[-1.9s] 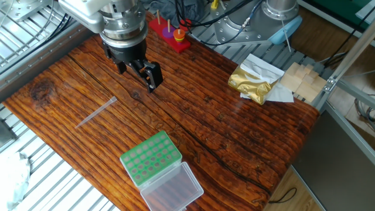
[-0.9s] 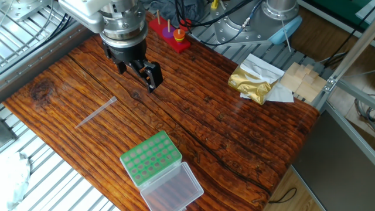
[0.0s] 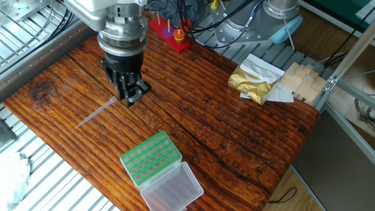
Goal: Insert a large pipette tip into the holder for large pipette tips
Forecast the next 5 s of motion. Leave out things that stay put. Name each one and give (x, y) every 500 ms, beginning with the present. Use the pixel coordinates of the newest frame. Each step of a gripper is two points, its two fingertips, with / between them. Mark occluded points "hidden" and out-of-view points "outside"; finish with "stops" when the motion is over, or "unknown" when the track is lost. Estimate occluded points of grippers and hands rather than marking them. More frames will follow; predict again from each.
gripper: (126, 100)/(126, 99) (121, 101)/(121, 101) (112, 99)/(112, 99) (91, 91)/(90, 91) (74, 82)/(74, 81) (71, 82)/(71, 82) (71, 79)/(71, 79) (73, 77)/(72, 76) stops

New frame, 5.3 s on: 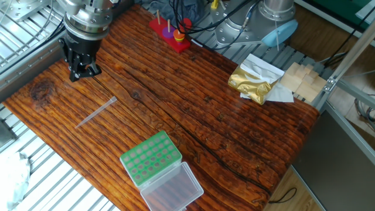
gripper: (75, 79)/(75, 79) (75, 76)/(74, 76) (80, 75)/(80, 75) (82, 81)/(82, 81) (81, 84)/(81, 84) (83, 84)/(83, 84) (83, 81)/(83, 81) (70, 85)/(70, 85) (66, 83)/(65, 82) (63, 85)/(62, 84) (70, 97)/(70, 97)

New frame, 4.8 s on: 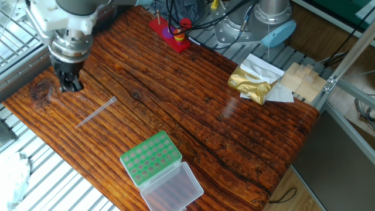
gripper: (64, 88)/(64, 88) (76, 102)/(75, 102) (86, 109)/(85, 109) (92, 110)/(89, 104) (95, 103)/(90, 96) (89, 105)/(86, 101) (92, 108)/(89, 104) (90, 109)/(86, 106) (92, 109)/(88, 105) (96, 108)/(93, 105) (98, 106)/(96, 103)

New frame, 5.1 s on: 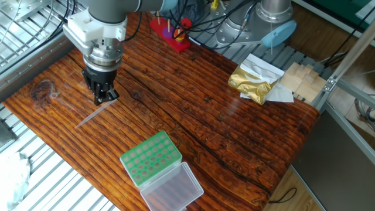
gripper: (99, 104)/(97, 102) (102, 102)/(99, 99) (103, 101)/(100, 99) (105, 100)/(101, 97) (107, 101)/(103, 97) (109, 99)/(105, 95) stops

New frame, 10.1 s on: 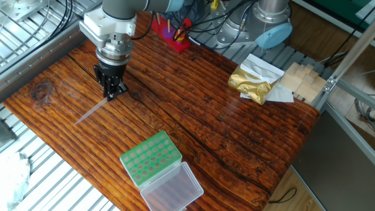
large clear pipette tip: (95, 108) (91, 105) (88, 102) (90, 101) (96, 100) (104, 97) (107, 94) (100, 89) (97, 86) stops
gripper: (108, 98)/(108, 98) (105, 94)/(105, 94) (101, 89)/(101, 89) (101, 87)/(101, 86) (110, 85)/(110, 84) (116, 79)/(115, 79) (119, 76)/(119, 76) (111, 73)/(111, 73) (109, 69)/(109, 69) stops

